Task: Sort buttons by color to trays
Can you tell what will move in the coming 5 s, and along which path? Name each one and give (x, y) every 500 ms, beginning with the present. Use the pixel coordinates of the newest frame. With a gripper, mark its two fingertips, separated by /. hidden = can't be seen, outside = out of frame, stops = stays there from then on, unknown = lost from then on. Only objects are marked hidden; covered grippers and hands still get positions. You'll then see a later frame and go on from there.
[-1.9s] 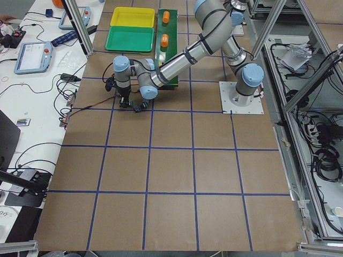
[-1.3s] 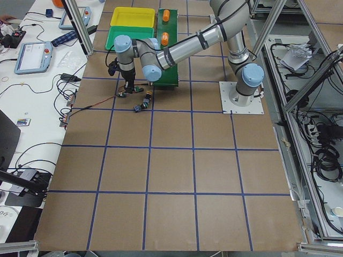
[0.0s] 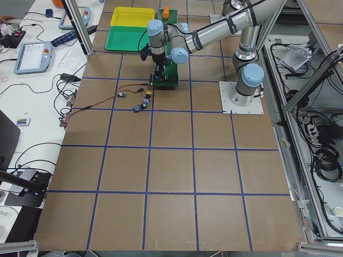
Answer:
green push button: (161, 78) (162, 75) hidden hidden hidden (162, 67) hidden hidden hidden hidden hidden
green push button: (139, 108) (139, 108) (139, 108) (139, 108) (139, 108) (139, 108) (142, 95) (146, 83) (158, 77) (165, 76) (166, 77)
orange cylinder: (166, 12) (166, 11) (166, 10) (166, 8) (166, 7) (166, 6) (171, 8) (175, 9) stops
orange cylinder: hidden hidden hidden (165, 30) (165, 29) (165, 27) (165, 26) (166, 24) (167, 23) stops
robot's left gripper: (160, 79)/(162, 71) (151, 79)/(153, 68) (141, 97)/(141, 86) (137, 107)/(137, 95) (138, 111)/(137, 99) (140, 113)/(138, 104) (137, 108)/(137, 103) (145, 84)/(146, 79) (162, 77)/(163, 72) (164, 79)/(165, 74) (163, 80)/(164, 74)

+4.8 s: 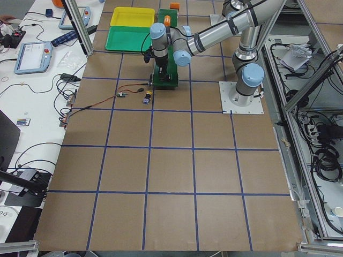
green push button: hidden hidden (162, 58) hidden hidden (162, 52) (162, 50) (162, 48) (163, 47) (163, 46) hidden
yellow push button: (147, 98) (147, 98) (147, 98) (147, 98) (147, 98) (147, 98) (147, 98) (146, 98) (144, 95) (141, 91) (148, 86)
yellow push button: hidden hidden (166, 40) (166, 39) (166, 37) (166, 36) (166, 35) (166, 33) (166, 32) (166, 31) (166, 29)
orange cylinder: (167, 21) (167, 20) (167, 19) (167, 18) (167, 17) (168, 15) (168, 14) (168, 13) (168, 12) stops
robot's left gripper: (164, 80)/(165, 75) (161, 78)/(163, 69) (153, 77)/(154, 66) (149, 92)/(145, 80) (150, 100)/(143, 89) (150, 104)/(143, 94) (151, 105)/(144, 96) (148, 104)/(144, 99) (137, 103)/(137, 97) (141, 90)/(143, 85) (150, 81)/(153, 75)

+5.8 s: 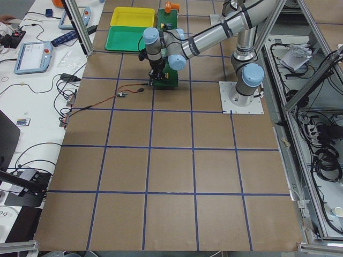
green push button: hidden hidden hidden hidden hidden (163, 34) (163, 33) (163, 31) (163, 30) (163, 28) (163, 27)
green push button: hidden (166, 56) (166, 55) (166, 53) (166, 51) (166, 49) (166, 48) (166, 46) (166, 44) (166, 43) (166, 41)
yellow push button: (162, 77) (162, 75) (162, 74) (162, 72) (162, 70) (162, 68) (162, 67) (162, 65) (162, 63) (162, 61) (162, 59)
yellow push button: (166, 26) (166, 25) hidden hidden hidden hidden hidden hidden hidden (139, 12) (139, 12)
robot's left gripper: (157, 80)/(161, 75) (154, 78)/(162, 69) (154, 71)/(160, 60) (163, 57)/(166, 46) (175, 48)/(175, 37) (176, 50)/(176, 39) stops
robot's right gripper: outside (169, 4)/outside (165, 15)/(166, 7) (167, 24)/(168, 17) (168, 24)/(168, 22) (157, 16)/(158, 14) (144, 9)/(145, 7) (138, 11)/(138, 9) (139, 12)/(140, 8) (144, 7)/(145, 1) (157, 13)/(158, 7)

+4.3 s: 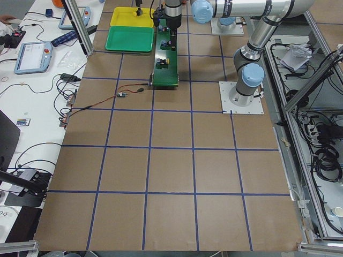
green push button: (163, 29) (163, 27) (163, 26) (163, 25) (159, 25) (150, 25) (142, 26) (137, 28) (138, 30) stops
green push button: (166, 43) (166, 42) (166, 40) (166, 39) (166, 38) (166, 37) (167, 36) (167, 35) (167, 34) stops
yellow push button: (162, 62) (162, 60) (162, 58) (163, 56) (163, 55) (163, 54) (163, 52) (163, 51) (163, 50) (163, 48) (163, 47)
robot's right gripper: (140, 9)/(141, 3) (152, 8)/(153, 2) (160, 20)/(161, 14) (162, 25)/(163, 18) (163, 26)/(163, 21) (155, 22)/(155, 19) (139, 25)/(139, 22) (136, 28)/(137, 25) (141, 21)/(143, 14) (160, 18)/(161, 11) (167, 24)/(168, 17)

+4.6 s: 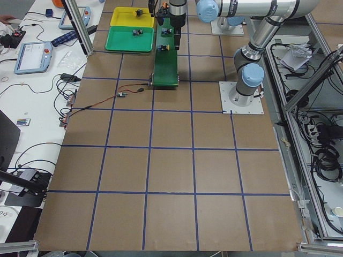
green push button: (167, 32) (166, 31) (166, 29) (166, 28) (158, 31) (148, 34) (139, 37) stops
yellow push button: (163, 48) (163, 46) (163, 44) (163, 43) (163, 41) (163, 40) (163, 39) (163, 37) (163, 36) (164, 34) (164, 33)
robot's right gripper: (162, 18)/(162, 11) (167, 25)/(168, 18) (166, 29)/(167, 23) (165, 30)/(165, 26) (157, 26)/(157, 23) (139, 28)/(140, 25) (138, 30)/(139, 24) (148, 13)/(149, 6) (162, 9)/(162, 2) (164, 14)/(164, 7) (165, 19)/(165, 13)

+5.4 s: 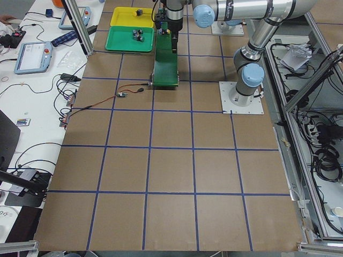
yellow push button: (164, 32) (164, 30) (163, 27) (158, 23) (153, 18) (147, 14) (141, 16) (134, 18) (128, 20) stops
robot's right gripper: (165, 21)/(166, 14) (166, 25)/(167, 18) (165, 29)/(166, 22) (165, 31)/(166, 25) (163, 28)/(163, 25) (148, 17)/(148, 14) (136, 17)/(135, 14) (130, 17)/(128, 15) (135, 14)/(129, 9) outside outside

